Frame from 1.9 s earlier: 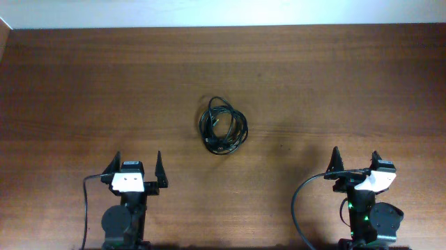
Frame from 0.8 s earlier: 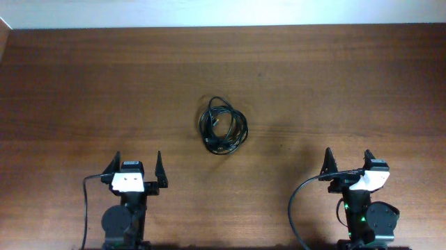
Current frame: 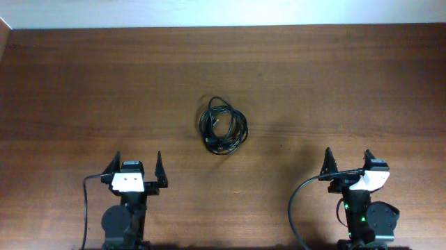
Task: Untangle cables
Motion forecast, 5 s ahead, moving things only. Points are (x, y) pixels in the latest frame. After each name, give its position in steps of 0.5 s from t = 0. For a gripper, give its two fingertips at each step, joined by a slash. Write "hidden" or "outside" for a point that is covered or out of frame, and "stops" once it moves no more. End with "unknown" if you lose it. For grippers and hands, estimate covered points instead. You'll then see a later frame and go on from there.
robot's left gripper: (120, 153)/(158, 152) (120, 153)/(158, 152) (120, 153)/(158, 152) (125, 153)/(162, 154) (137, 145)/(174, 153) (184, 116)/(212, 128) (177, 91)/(211, 103) (175, 88)/(208, 100) (194, 106)/(222, 116) (184, 104)/(213, 112) (188, 109)/(216, 119)
robot's right gripper: (329, 149)/(365, 151) (324, 151)/(359, 150) (327, 155)/(365, 155) (318, 161)/(354, 157) (313, 161)/(347, 157) (311, 160)/(344, 157) (310, 147)/(345, 139) (315, 107)/(351, 99) stops

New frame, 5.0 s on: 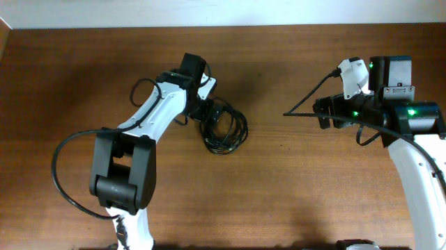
black cable with silver plug: (224, 128) (224, 128) (226, 126) (228, 124) (230, 122) (226, 97) (222, 87) (220, 85) (231, 89) (230, 81) (232, 80)
long black cable: (224, 129) (224, 129) (226, 127) (228, 125) (230, 124) (226, 98) (222, 88) (220, 86) (231, 90) (229, 82) (225, 77)
thin black cable: (223, 126) (223, 126) (225, 125) (227, 123) (229, 122) (225, 96) (222, 86) (219, 84) (230, 87) (228, 81) (224, 76)
robot's left gripper: (188, 109)/(216, 119) (190, 112)/(218, 121) (190, 112)/(218, 121) (195, 104)/(223, 113) (215, 113)/(216, 113) (205, 75)/(206, 75) (202, 71)/(203, 72) (197, 68)/(199, 69) (212, 73)/(213, 73) (218, 73)/(219, 74) (197, 55)/(198, 55)
robot's right gripper: (315, 108)/(350, 98) (315, 108)/(350, 98) (315, 107)/(351, 97) (316, 107)/(352, 97) (317, 107)/(353, 97) (315, 106)/(351, 96) (257, 120)/(288, 97) (254, 118)/(285, 94) (261, 103)/(296, 78) (253, 90)/(286, 67) (255, 82)/(288, 60)

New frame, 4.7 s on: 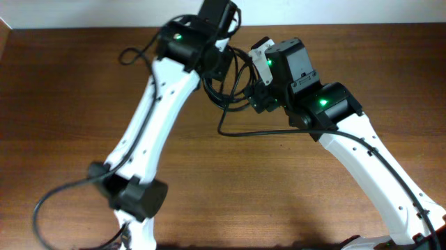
black cable with silver plug: (230, 78) (233, 81) (238, 78) (247, 79) (257, 93) (264, 100) (270, 108) stops
long black cable: (229, 79) (223, 75) (218, 73) (171, 102) (116, 145) (142, 144) (168, 143) (168, 143) (168, 143) (167, 146) (166, 148)
thin black cable: (228, 78) (222, 74) (216, 73) (170, 96) (116, 128) (135, 122) (155, 117) stops
robot's left gripper: (209, 61)/(211, 62) (196, 56)/(197, 56) (196, 58)/(198, 59) (124, 60)/(130, 60) (65, 69)/(72, 68) (81, 65)/(91, 64) (182, 96)/(201, 100) (180, 122)/(198, 126) (173, 101)/(193, 100) (179, 117)/(198, 112) (170, 112)/(192, 105)
robot's right gripper: (252, 86)/(285, 63) (262, 76)/(280, 64) (281, 65)/(282, 65) (348, 53)/(348, 53) (400, 59)/(400, 59) (427, 59)/(427, 59) (385, 52)/(392, 52) (377, 55)/(387, 55) (329, 64)/(338, 62) (321, 68)/(331, 66) (321, 71)/(331, 69)

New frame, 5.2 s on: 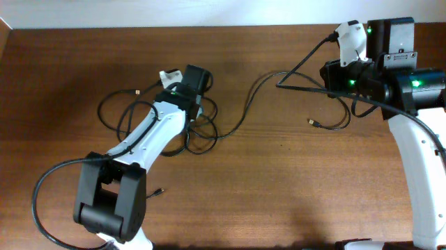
black cable with silver plug: (270, 108) (270, 108) (270, 108) (270, 108) (270, 109) (269, 105) (268, 99) (266, 95) (261, 93) (255, 91) (250, 90)
long black cable: (166, 148) (166, 148) (166, 148) (166, 148) (166, 150) (167, 139) (168, 126) (168, 116) (165, 119) (162, 122) (161, 124)
thin black cable: (155, 119) (155, 119) (155, 119) (155, 120) (156, 121) (168, 115) (184, 107) (195, 101) (189, 99) (183, 98) (182, 99)
robot's left gripper: (163, 110)/(186, 102) (180, 122)/(206, 119) (213, 132)/(232, 157) (199, 140)/(216, 163) (203, 154)/(213, 166) (208, 150)/(208, 150) (215, 70)/(215, 70) (205, 71)/(205, 71) (192, 52)/(192, 52) (183, 49)/(183, 49) (180, 54)/(180, 54)
robot's right gripper: (321, 72)/(331, 70) (321, 71)/(331, 68) (321, 73)/(331, 70) (321, 73)/(331, 71) (321, 73)/(331, 71) (321, 73)/(331, 71) (319, 74)/(329, 71) (257, 95)/(277, 82) (236, 104)/(255, 89) (216, 112)/(235, 93) (225, 101)/(237, 77)

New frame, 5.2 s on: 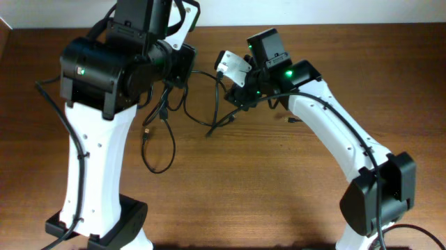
black cable with silver plug: (249, 90) (241, 90) (282, 73) (392, 81) (420, 90) (403, 73) (394, 75) (394, 83) stops
long black cable: (161, 124) (158, 129) (190, 116) (160, 146) stops
thin black cable: (183, 99) (179, 103) (219, 89) (168, 108) stops
robot's left gripper: (179, 54)/(179, 54) (174, 57)/(174, 57) (171, 58)/(171, 58) (169, 58)/(169, 58) (166, 60)/(166, 60) (167, 63)/(167, 63) (167, 64)/(167, 64) (167, 64)/(167, 64) (167, 64)/(167, 64) (173, 63)/(173, 63) (172, 63)/(172, 63)
robot's right gripper: (225, 97)/(236, 73) (222, 89)/(222, 89) (292, 55)/(292, 55) (403, 48)/(403, 48) (443, 42)/(443, 42) outside (402, 52)/(402, 52) (394, 75)/(408, 81) (397, 63)/(427, 73) (431, 17)/outside (401, 41)/outside

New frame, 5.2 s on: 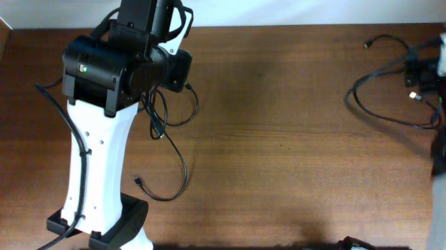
robot's right gripper: (415, 48)/outside (374, 94)/(412, 92) (406, 107)/(442, 118) (396, 114)/(428, 125) (429, 118)/(440, 149) (430, 128)/(433, 142) (431, 120)/(431, 120) (419, 122)/(434, 150) (426, 138)/(426, 138) (418, 126)/(424, 156) (415, 124)/(413, 151)

